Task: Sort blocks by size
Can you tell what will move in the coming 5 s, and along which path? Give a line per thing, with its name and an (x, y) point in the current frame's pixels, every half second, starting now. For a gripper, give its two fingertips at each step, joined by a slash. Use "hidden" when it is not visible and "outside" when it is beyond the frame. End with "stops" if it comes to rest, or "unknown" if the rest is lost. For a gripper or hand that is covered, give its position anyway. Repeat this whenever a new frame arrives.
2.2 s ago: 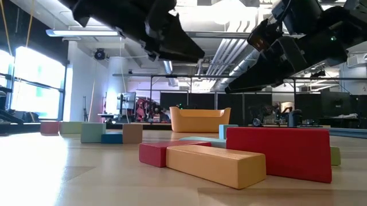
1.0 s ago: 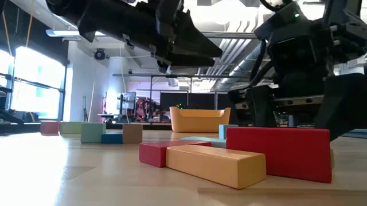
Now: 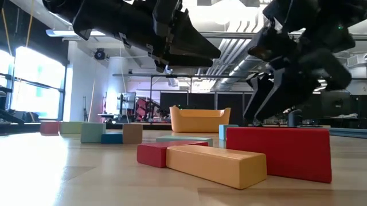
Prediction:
robot's left gripper: (212, 63)/(218, 55) (211, 61)/(217, 52) (212, 62)/(218, 54) (211, 63)/(218, 55) (174, 92)/(181, 94) (159, 111)/(166, 112) (157, 107)/(164, 108) (161, 102)/(168, 101) (175, 79)/(181, 75) (208, 49)/(215, 47) (210, 71)/(216, 69)
robot's right gripper: (256, 120)/(246, 119) (257, 108)/(250, 110) (267, 130)/(252, 128) (265, 149)/(252, 146) (251, 110)/(244, 114) (199, 97)/(201, 98) (203, 119)/(207, 118) (208, 113)/(212, 112) (213, 78)/(214, 79) (225, 59)/(219, 63) (238, 40)/(228, 49)

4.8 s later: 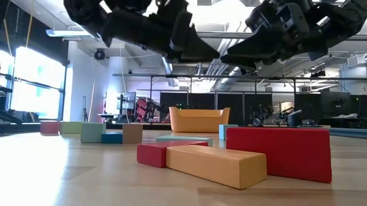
light blue cube: (228, 132) (228, 132) (228, 132) (228, 132) (227, 127) (203, 88) (146, 14) hidden hidden hidden hidden
robot's left gripper: (213, 58)/(218, 55) (212, 92)/(218, 91) (230, 110)/(236, 110) (230, 132)/(239, 131) (234, 130)/(238, 130) (210, 86)/(212, 88) outside outside outside outside outside
robot's right gripper: (228, 53)/(222, 60) (256, 1)/(243, 12) outside/(242, 1) (243, 4)/(238, 12) (245, 16)/(239, 23) (244, 15)/(239, 22) (239, 24)/(233, 32) (232, 23)/(227, 31) (231, 18)/(226, 26) (232, 20)/(227, 28) (232, 24)/(227, 31)

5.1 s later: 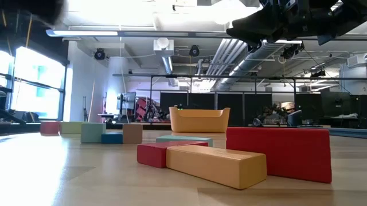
tan cube: (132, 133) (132, 133) (132, 133) (132, 133) (132, 133) (132, 133) (132, 133) (132, 133) (141, 133) (155, 133) (155, 133)
robot's left gripper: outside (134, 79)/(143, 77) (126, 102)/(118, 101) (167, 97)/(166, 94) (204, 73)/(208, 63) (150, 95)/(148, 98) (88, 102)/(97, 107) (126, 90)/(129, 86) (140, 119)/(132, 120) (185, 95)/(191, 94) (155, 111)/(169, 103)
robot's right gripper: (232, 25)/(227, 32) (233, 33)/(228, 39) (231, 38)/(227, 45) (230, 39)/(227, 45) (225, 29)/(223, 35) (225, 31)/(224, 36) (226, 35)/(224, 41) (226, 35)/(224, 40) (226, 36)/(224, 42) (226, 37)/(224, 43) (227, 39)/(225, 45)

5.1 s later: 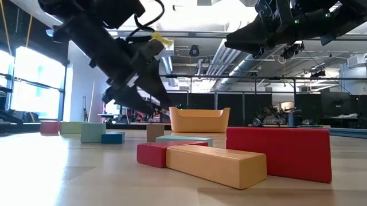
tan cube: (155, 133) (155, 128) (142, 128) (132, 128) (167, 83) (201, 30) (198, 1) hidden (278, 13) hidden hidden
robot's left gripper: (153, 112)/(168, 103) (149, 129)/(164, 127) (150, 124)/(157, 128) (141, 132)/(145, 135) (192, 92)/(195, 89) (212, 21)/(213, 16) outside outside outside (213, 4)/outside (213, 5)/outside
robot's right gripper: (227, 39)/(225, 45) (227, 40)/(225, 45) (227, 40)/(225, 46) (229, 47)/(227, 52) (238, 54)/(233, 59) (225, 62)/(219, 68) (196, 5)/(192, 18) outside/(188, 7) (222, 15)/(222, 19) outside/(363, 21) outside

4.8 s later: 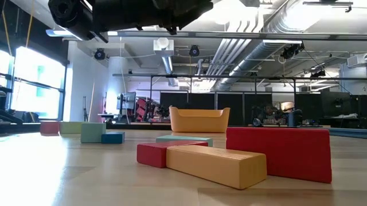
flat teal block: (185, 142) (185, 142) (185, 142) (185, 142) (185, 142) (185, 142) (185, 142) (186, 142) (191, 125) (193, 81) (189, 90)
robot's left gripper: (213, 5)/outside (213, 5)/outside (213, 5)/outside (213, 5)/outside (214, 12)/(216, 2) (171, 109)/(160, 110) (170, 138)/(145, 143) (182, 149)/(158, 152) (183, 144)/(176, 144) (188, 66)/(191, 67) (181, 96)/(184, 97)
robot's right gripper: outside outside outside outside (281, 79)/(278, 78) (225, 71)/(226, 73) (228, 72)/(225, 77) (228, 73)/(226, 78) (256, 86)/(249, 91) (257, 93)/(250, 94) (253, 92)/(247, 93)

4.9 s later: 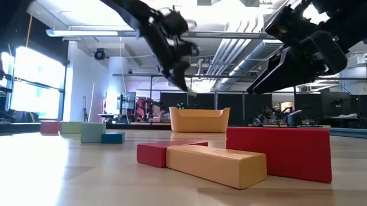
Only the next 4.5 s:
robot's left gripper: (183, 87)/(185, 88) (178, 108)/(181, 111) (182, 102)/(186, 102) (193, 67)/(196, 64) (175, 33)/(178, 28) outside (88, 59)/(90, 50) (64, 106)/(63, 109) (90, 135)/(88, 143) (97, 141)/(96, 143)
robot's right gripper: (254, 92)/(248, 93) (252, 92)/(248, 94) (252, 93)/(248, 94) (248, 88)/(244, 89) (232, 68)/(229, 71) (238, 53)/(228, 61) stops

